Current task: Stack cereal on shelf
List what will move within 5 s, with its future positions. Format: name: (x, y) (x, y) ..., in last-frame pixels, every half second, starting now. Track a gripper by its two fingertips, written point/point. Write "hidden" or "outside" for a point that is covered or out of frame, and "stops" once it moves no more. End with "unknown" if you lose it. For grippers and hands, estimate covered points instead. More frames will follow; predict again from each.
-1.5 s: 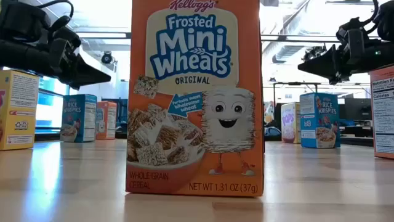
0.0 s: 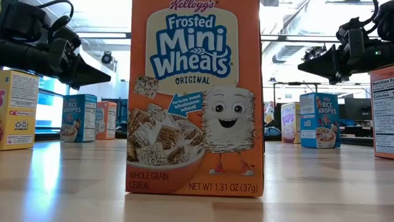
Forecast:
blue Rice Krispies box: (79, 118) (79, 118) (79, 118) (79, 118) (79, 118) (79, 118) (79, 118) (77, 118) (82, 111) (92, 101) hidden
robot's left gripper: (111, 79)/(111, 79) (113, 72)/(113, 72) (115, 29)/(115, 28) (148, 35)/(148, 35) (124, 65)/(125, 64) (98, 76)/(94, 73) (89, 88)/(80, 87) (86, 98)/(76, 99) (79, 101)/(74, 101) (118, 62)/(122, 58) (153, 51)/(160, 47)

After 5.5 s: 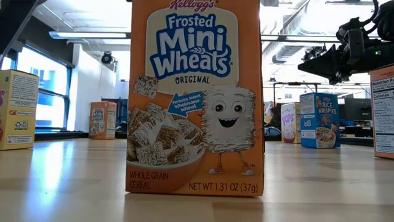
robot's left gripper: (163, 58)/(170, 53) (160, 58)/(170, 53) (161, 59)/(173, 51) (161, 43)/(167, 38) (161, 60)/(161, 60) (181, 70)/(181, 70) (188, 72)/(188, 72) (189, 72)/(189, 72) (189, 72)/(189, 72) (193, 67)/(193, 67) (178, 74)/(178, 74)

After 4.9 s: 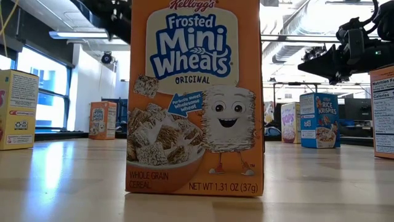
blue Rice Krispies box: (320, 120) (320, 120) (320, 120) (320, 120) (320, 120) (320, 120) (320, 120) (320, 120) (316, 120) (312, 120) (320, 119)
robot's left gripper: (182, 70)/(182, 70) (182, 80)/(182, 80) (186, 75)/(186, 75) (176, 80)/(176, 80) (175, 77)/(175, 77) (170, 64)/(170, 64) (160, 72)/(160, 72) (157, 77)/(157, 77) stops
robot's right gripper: (294, 76)/(294, 76) (294, 76)/(294, 76) (295, 57)/(295, 58) (296, 48)/(296, 49) (296, 52)/(295, 54) (294, 61)/(295, 69) (316, 81)/(331, 88) (333, 98)/(334, 99) (325, 102)/(327, 103) (316, 102)/(319, 103) (335, 103)/(338, 104)

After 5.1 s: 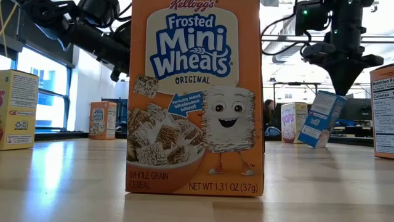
blue Rice Krispies box: (322, 119) (305, 120) (307, 120) (304, 120) stops
robot's left gripper: (158, 75)/(158, 75) (158, 75)/(158, 75) (158, 75)/(158, 75) (158, 75)/(158, 75) (158, 75)/(158, 75) (161, 72)/(161, 72) (164, 45)/(164, 45) (137, 21)/(138, 18) (127, 21)/(127, 15) (122, 20)/(122, 15) (120, 18)/(120, 13)
robot's right gripper: (333, 103)/(336, 104) (316, 100)/(320, 101) (329, 106)/(330, 106) (312, 113)/(312, 113) (308, 112)/(309, 112) (304, 110)/(305, 110) (304, 80)/(314, 83) (287, 82)/(312, 84) (285, 102)/(310, 99) (283, 104)/(307, 102) (282, 112)/(306, 109)

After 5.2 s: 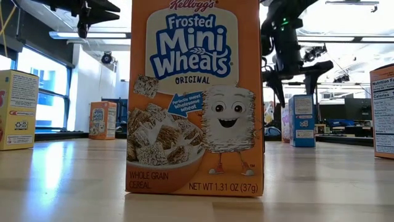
blue Rice Krispies box: (302, 121) (300, 120) (273, 71) hidden hidden hidden hidden hidden hidden hidden hidden
robot's left gripper: (120, 18)/(120, 12) (119, 19)/(120, 14) (119, 19)/(120, 14) (121, 22)/(122, 17) (121, 22)/(122, 17) (121, 22)/(122, 17) (121, 22)/(122, 17) (122, 22)/(122, 20) (122, 23)/(122, 23) (122, 26)/(122, 26) (123, 27)/(123, 27)
robot's right gripper: (282, 114)/(305, 111) (286, 113)/(300, 111) (268, 67)/(281, 68) (217, 36)/(227, 42) (211, 58)/(222, 63) (205, 59)/(218, 65) (198, 48)/(211, 56) (221, 60)/(222, 60) (216, 61)/(216, 61) (211, 75)/(211, 75) (207, 83)/(208, 83)

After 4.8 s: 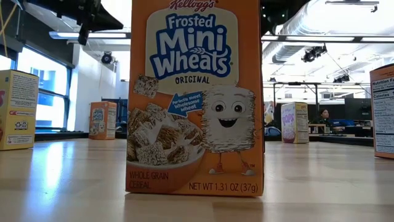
robot's left gripper: (123, 28)/(123, 28) (123, 28)/(123, 28) (124, 29)/(124, 29) (125, 32)/(125, 32) (126, 34)/(126, 34) (126, 34)/(126, 34) (128, 37)/(128, 37) (128, 37)/(128, 37) (128, 37)/(128, 37) (128, 37)/(128, 37) (132, 37)/(132, 37)
robot's right gripper: (207, 83)/(207, 83) (206, 81)/(206, 81) (213, 73)/(213, 73) (204, 76)/(205, 76) (199, 80)/(199, 80) (212, 74)/(213, 74) (204, 88)/(204, 88) (201, 89)/(202, 89) (200, 87)/(201, 87) (213, 70)/(214, 70) (254, 57)/(254, 57)

